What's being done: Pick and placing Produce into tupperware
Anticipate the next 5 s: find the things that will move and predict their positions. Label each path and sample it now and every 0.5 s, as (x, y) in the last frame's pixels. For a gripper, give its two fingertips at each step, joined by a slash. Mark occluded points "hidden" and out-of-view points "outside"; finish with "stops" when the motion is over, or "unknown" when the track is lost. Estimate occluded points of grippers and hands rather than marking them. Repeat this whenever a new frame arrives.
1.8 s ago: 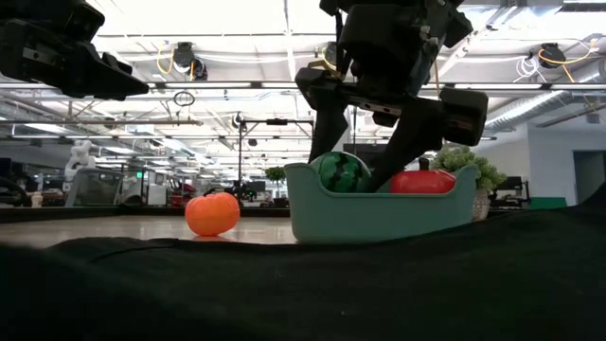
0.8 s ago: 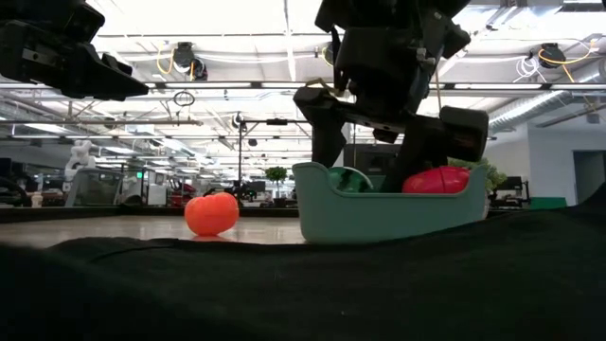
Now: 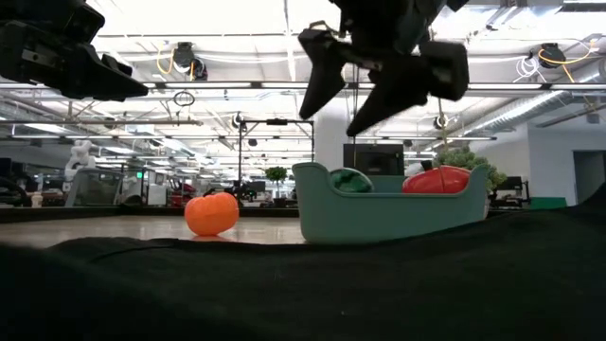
robot's left gripper: (145, 92)/(143, 92) (145, 92)/(143, 92) (145, 92)/(143, 92) (145, 93)/(143, 92) (145, 92)/(143, 92) (145, 93)/(143, 92) (145, 93)/(143, 92) (147, 92)/(145, 92) (159, 78)/(158, 77) (185, 67)/(184, 66) (204, 41)/(203, 40)
robot's right gripper: (349, 134)/(308, 117) (330, 116)/(328, 115) (326, 43)/(326, 43) outside outside outside (446, 33)/(446, 33) (451, 59)/(451, 59) (452, 58)/(452, 58) (452, 64)/(452, 64) (452, 64)/(452, 64)

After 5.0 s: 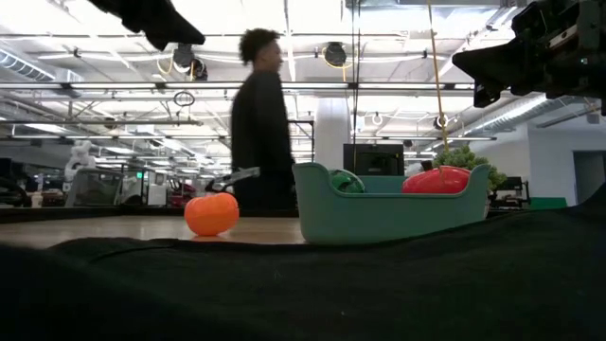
robot's left gripper: (204, 41)/(203, 40) (219, 66)/(217, 64) (227, 79)/(226, 77) (226, 101)/(221, 94) (231, 109)/(216, 83) (227, 152)/(209, 136) (217, 190)/(199, 179) (217, 200)/(201, 196) (217, 215)/(198, 210) (218, 239)/(197, 242) (224, 238)/(203, 242)
robot's right gripper: (452, 64)/(452, 64) (452, 64)/(452, 64) (452, 68)/(452, 68) (452, 70)/(452, 70) (452, 75)/(452, 75) stops

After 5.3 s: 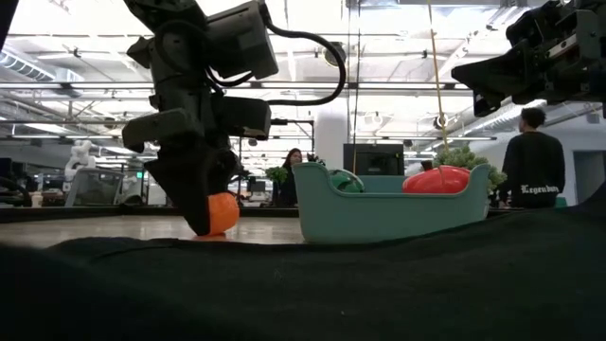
orange toy pumpkin: (212, 214) (217, 182) (221, 145) (219, 89) (214, 56) (235, 42) (263, 33) (305, 58) (347, 83) (377, 101) (384, 123)
robot's left gripper: (224, 238)/(205, 242) (224, 224)/(205, 225) (234, 167)/(219, 159) (233, 114)/(217, 99) (227, 76)/(211, 57) (259, 66)/(251, 45) (281, 53)/(272, 29) (324, 37)/(316, 13) (368, 98)/(357, 84) (397, 124)/(380, 112) (407, 138)/(392, 128)

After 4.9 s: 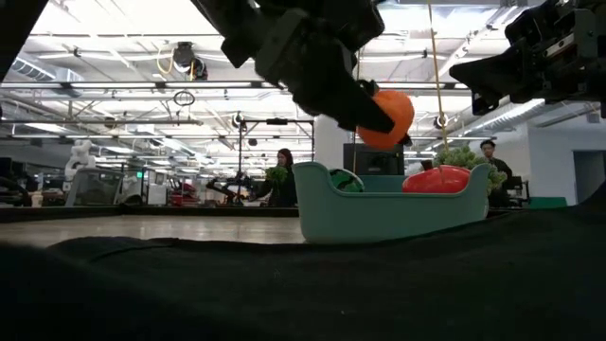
orange toy pumpkin: (384, 119) (383, 135) (381, 113) (380, 105) (383, 112) (388, 131) (393, 149) (395, 159) (396, 163) (397, 168) (396, 169)
red toy tomato: (437, 190) (437, 190) (437, 190) (437, 190) (438, 190) (438, 190) (439, 190) (442, 190) (446, 190) stops
robot's left gripper: (407, 134)/(392, 124) (406, 151)/(385, 147) (400, 150)/(377, 149) (395, 131)/(371, 125) (411, 140)/(392, 141) (418, 159)/(404, 165) (413, 162)/(400, 168) (413, 182)/(397, 192) (412, 183)/(395, 193) (415, 184)/(393, 195) (419, 166)/(393, 176)

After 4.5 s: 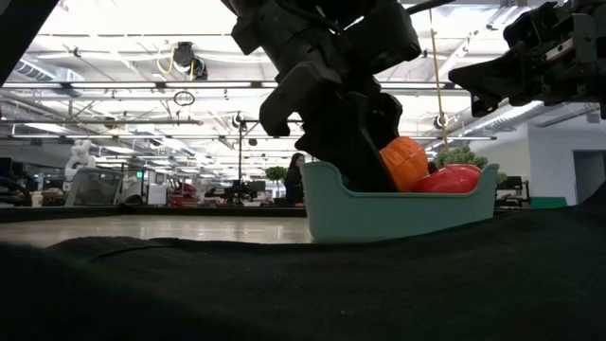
robot's left gripper: (415, 184)/(393, 195) (419, 166)/(393, 176) (401, 132)/(371, 136) (386, 46)/(368, 42) outside outside (198, 13)/(198, 13) (178, 37)/(178, 37) (165, 43)/(165, 43) (139, 43)/(139, 43) (142, 87)/(142, 87)
robot's right gripper: (449, 80)/(449, 80) (449, 81)/(449, 81) (449, 81)/(449, 81) (449, 80)/(449, 80) (452, 66)/(452, 66) (457, 56)/(457, 56) (461, 46)/(461, 46) (463, 41)/(463, 41) (463, 42)/(463, 42) (463, 46)/(463, 46) (463, 56)/(463, 56)

